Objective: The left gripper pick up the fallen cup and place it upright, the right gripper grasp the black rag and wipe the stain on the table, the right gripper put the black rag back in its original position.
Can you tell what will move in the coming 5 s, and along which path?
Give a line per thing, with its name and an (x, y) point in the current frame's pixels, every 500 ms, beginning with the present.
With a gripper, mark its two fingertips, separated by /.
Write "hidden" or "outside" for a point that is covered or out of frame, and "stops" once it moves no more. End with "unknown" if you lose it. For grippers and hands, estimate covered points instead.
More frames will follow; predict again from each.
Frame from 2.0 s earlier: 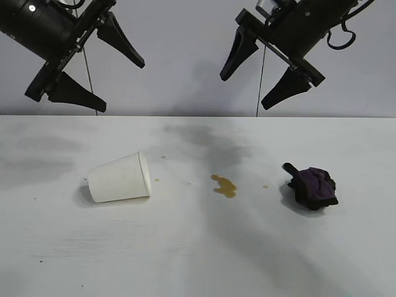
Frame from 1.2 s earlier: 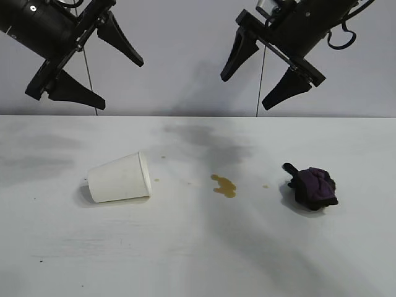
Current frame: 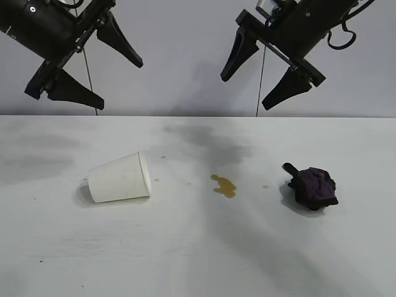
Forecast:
left gripper: (141, 65)/(103, 106) (125, 98)/(96, 103) (109, 137)/(100, 112) (123, 125)/(113, 102) (124, 139)/(114, 114) (122, 161)/(116, 133) (126, 181)/(120, 150) (131, 196)/(125, 163) (128, 195)/(123, 163) stops

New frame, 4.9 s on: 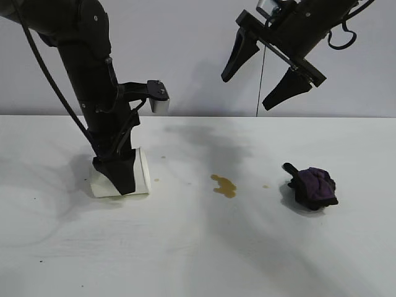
white paper cup: (121, 174) (122, 173) (122, 174) (124, 147) (128, 102) (126, 99) (125, 96) (130, 135) (130, 155) (125, 157) (118, 160)
left gripper: (128, 193)/(123, 161) (128, 204)/(123, 172) (126, 200)/(122, 175) (130, 169)/(126, 151) (139, 122)/(132, 109) (140, 115)/(132, 105) (141, 109)/(132, 101) (146, 146)/(137, 135) (145, 167)/(136, 153) (139, 170)/(131, 155) (136, 170)/(122, 149)

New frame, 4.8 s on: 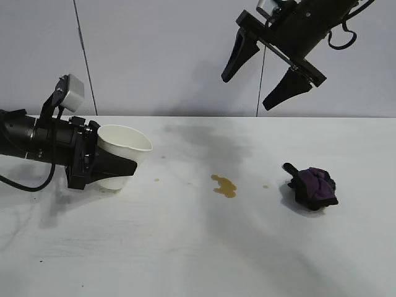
white paper cup: (121, 157) (113, 166) stops
left gripper: (136, 169)/(127, 155) (136, 172)/(116, 141) (135, 143)/(123, 126) (125, 48)/(103, 65) (126, 13)/(105, 60) (124, 20)/(98, 72) (119, 35)/(90, 85) (117, 41)/(86, 89) (116, 46)/(83, 92) stops
right gripper: (223, 80)/(265, 108) (223, 80)/(265, 108) (223, 80)/(265, 108) (219, 75)/(259, 104) (218, 73)/(256, 102) (231, 82)/(271, 105) (263, 103)/(309, 111) (284, 125)/(334, 129) (302, 147)/(356, 149) (302, 171)/(354, 170) (293, 187)/(338, 190)

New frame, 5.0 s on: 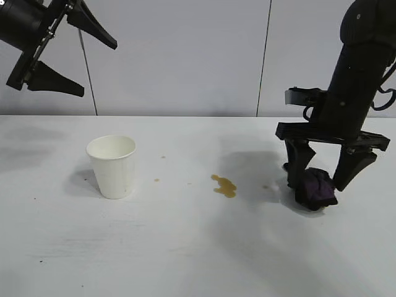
black and purple rag: (312, 187) (300, 187) (262, 176) (206, 170) (201, 190) (241, 178) (212, 183) (254, 184) (290, 184) (287, 177) (285, 176)
right gripper: (293, 187)/(338, 190) (292, 186)/(313, 186) (260, 169)/(266, 170) (204, 159)/(210, 161) (202, 186)/(209, 187) (242, 174)/(248, 175) (211, 182)/(218, 183) (256, 182)/(263, 182) (293, 179)/(300, 179) (275, 139)/(310, 137) (232, 89)/(277, 108)

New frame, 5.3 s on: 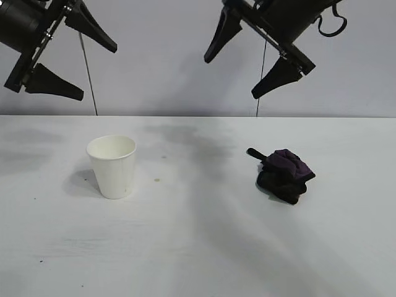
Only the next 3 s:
right gripper: (206, 61)/(254, 96) (207, 31)/(247, 80) (206, 29)/(246, 79) (206, 29)/(246, 79) (207, 31)/(247, 80) (204, 43)/(246, 90) (208, 63)/(254, 102)

